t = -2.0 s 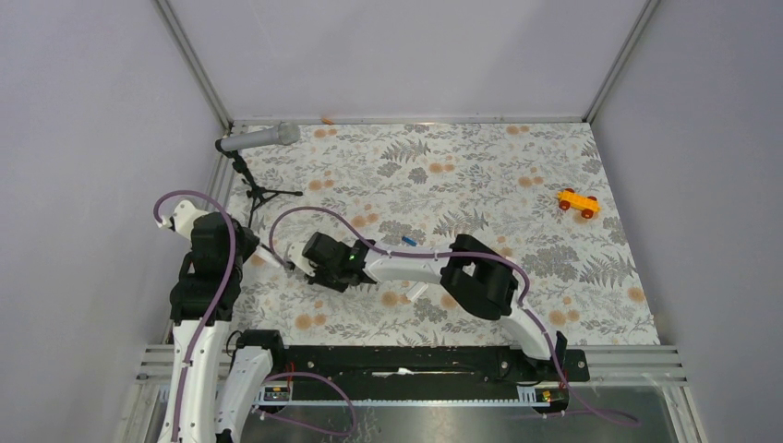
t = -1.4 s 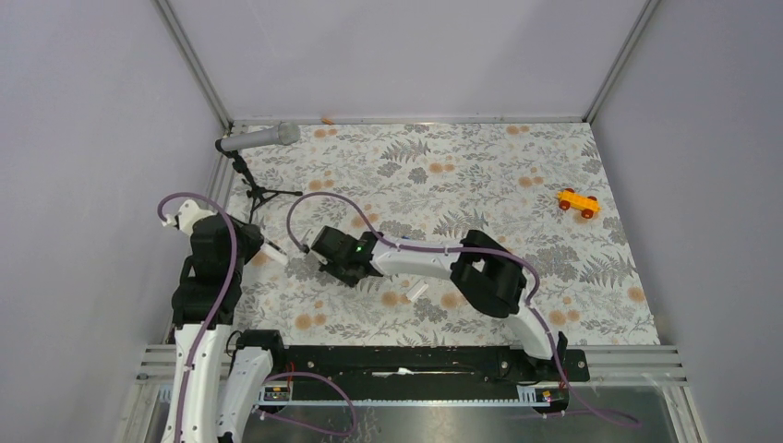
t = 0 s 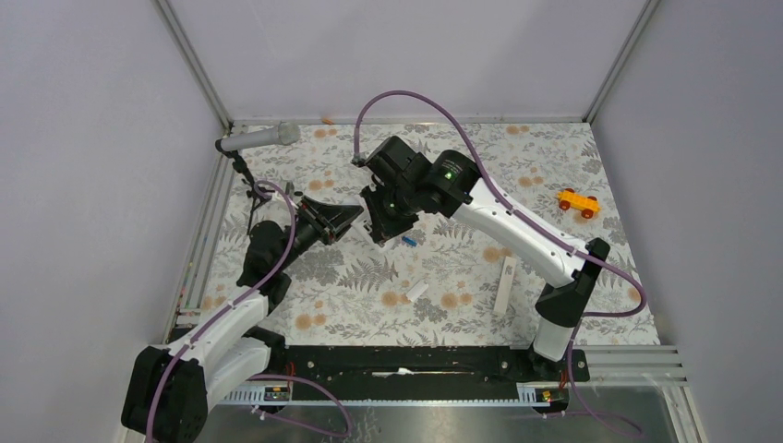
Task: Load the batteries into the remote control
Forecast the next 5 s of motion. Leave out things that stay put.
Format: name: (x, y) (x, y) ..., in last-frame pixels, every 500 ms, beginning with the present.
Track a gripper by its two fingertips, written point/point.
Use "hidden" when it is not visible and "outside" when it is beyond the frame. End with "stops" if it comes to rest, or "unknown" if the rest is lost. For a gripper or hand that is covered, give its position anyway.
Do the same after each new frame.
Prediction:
white remote control: (372, 233) (373, 234) (373, 235) (373, 236) (373, 236) (372, 233) (367, 218) (363, 203) stops
robot's left gripper: (361, 210)/(361, 207) (361, 211)/(361, 208) (360, 213)/(359, 209) (360, 213)/(359, 210) (360, 215)/(360, 211) (360, 214)/(359, 210) (357, 199)/(356, 195) (351, 182)/(349, 178) stops
robot's right gripper: (376, 238)/(376, 238) (376, 239)/(377, 238) (377, 235)/(378, 234) (374, 235)/(376, 234) (367, 233)/(374, 228) (356, 229)/(387, 213) (379, 217)/(407, 221) (365, 206)/(385, 223) (368, 200)/(380, 221) stops

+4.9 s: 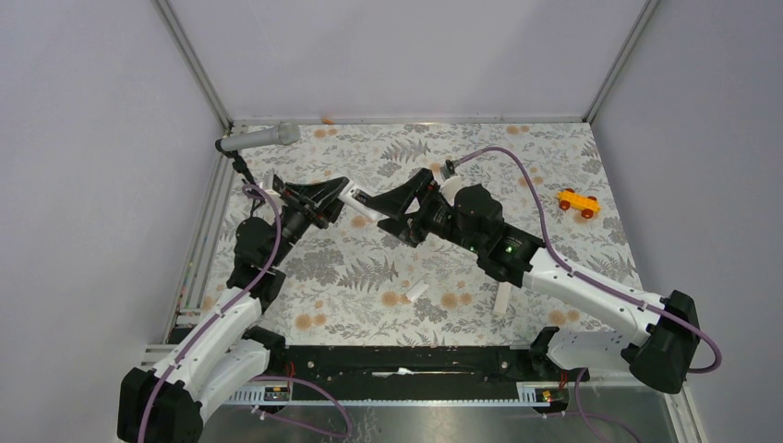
white remote control: (360, 201) (360, 202) (361, 204) (362, 206) (362, 209) (363, 215) (356, 213) (339, 210) (331, 221) (326, 230) (322, 232)
robot's left gripper: (350, 183)/(347, 178) (351, 185)/(348, 181) (351, 185)/(348, 181) (351, 185)/(348, 181) (351, 191)/(349, 187) (355, 198)/(354, 194) (355, 197)/(353, 193) (318, 195)/(318, 191) (318, 213)/(319, 209) stops
robot's right gripper: (367, 201)/(379, 220) (365, 202)/(377, 221) (365, 203)/(376, 222) (363, 204)/(374, 223) (363, 211)/(380, 229) (362, 213)/(380, 227) (359, 216)/(376, 229) (394, 218)/(421, 219) (440, 291)/(445, 289) (423, 306)/(428, 303) (394, 280)/(409, 273)

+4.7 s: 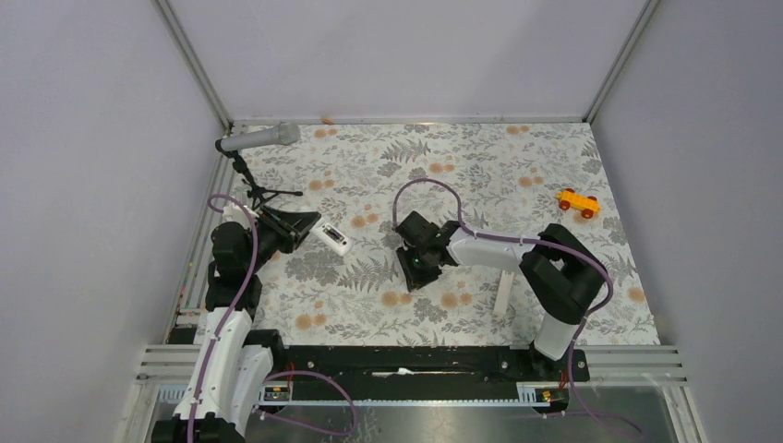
white remote control: (325, 233) (318, 232) (315, 234) (315, 236) (315, 239) (314, 243) (313, 245) (314, 243) (333, 247) (359, 252) (366, 248)
robot's left gripper: (317, 217)/(318, 213) (314, 217)/(315, 213) (304, 220)/(306, 216) (304, 220)/(306, 215) (305, 221)/(307, 217) (302, 230)/(304, 225) (302, 229)/(304, 224) (302, 229)/(304, 224) (318, 230)/(321, 226) (361, 236)/(364, 234) (364, 227)/(367, 226)
robot's right gripper: (410, 289)/(416, 287) (387, 276)/(408, 261) (402, 265)/(425, 247) (423, 287)/(444, 270) (419, 286)/(442, 269) (406, 304)/(427, 290) (412, 308)/(425, 298) (413, 305)/(421, 299) (408, 291)/(415, 286) (395, 282)/(403, 276) (390, 277)/(397, 272)

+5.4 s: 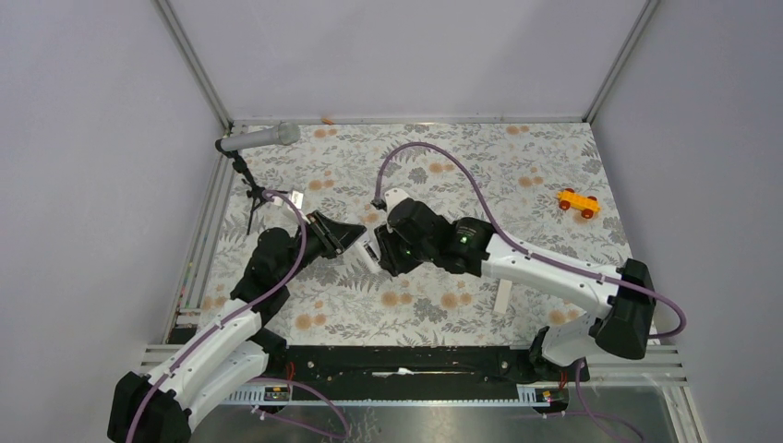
white remote control: (367, 250) (367, 250) (367, 250) (367, 250) (368, 250) (369, 250) (373, 247) (365, 224) (361, 215) (362, 217) (365, 222)
small white battery cover: hidden hidden hidden hidden hidden hidden (378, 253) (371, 230) (367, 220) (367, 222) (370, 227)
robot's left gripper: (361, 227)/(364, 226) (362, 228)/(365, 227) (362, 228)/(365, 227) (364, 231)/(367, 230) (366, 233)/(369, 231) (366, 232)/(369, 230) (364, 225)/(365, 222) (355, 207)/(354, 204) (354, 199)/(352, 195) stops
robot's right gripper: (382, 264)/(391, 259) (377, 265)/(386, 260) (375, 266)/(384, 261) (375, 269)/(386, 263) (375, 270)/(389, 263) (368, 270)/(390, 257) (360, 250)/(390, 236) (388, 218)/(418, 220) (367, 227)/(389, 234) (370, 229)/(379, 235) (366, 225)/(383, 238)

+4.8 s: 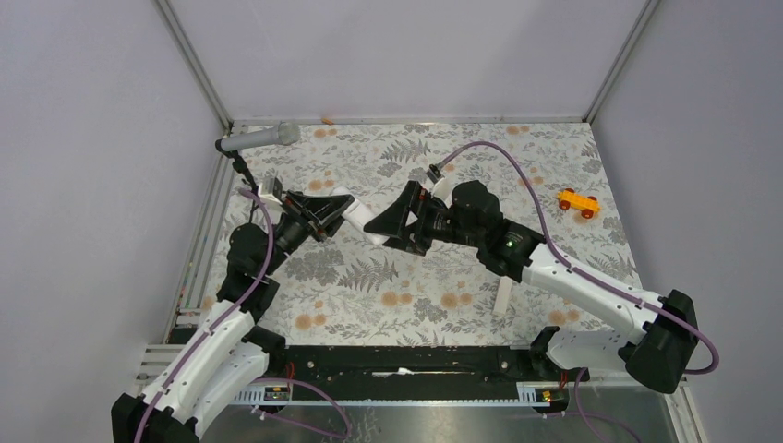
white remote control: (362, 218) (369, 229) (380, 248) (390, 268) (397, 277) (400, 275) (401, 275) (414, 279) stops
small white battery cover: (367, 223) (374, 235) (383, 255) (392, 275) (398, 284) (403, 282) (404, 282) (417, 286) stops
robot's left gripper: (354, 200)/(352, 196) (363, 212)/(363, 209) (379, 245)/(381, 242) (394, 261)/(398, 259) (401, 257)/(404, 255) (404, 258)/(407, 255) (397, 261)/(410, 248) (357, 262)/(380, 247) (324, 273)/(350, 257) (303, 263)/(334, 249) (240, 262)/(275, 245)
robot's right gripper: (365, 226)/(382, 240) (387, 221)/(404, 231) (403, 244)/(428, 246) (408, 247)/(433, 249) (407, 286)/(436, 281) (391, 284)/(416, 279) (394, 283)/(410, 279) (409, 287)/(425, 282) (411, 289)/(431, 281) (406, 287)/(437, 274) (495, 214)/(537, 216)

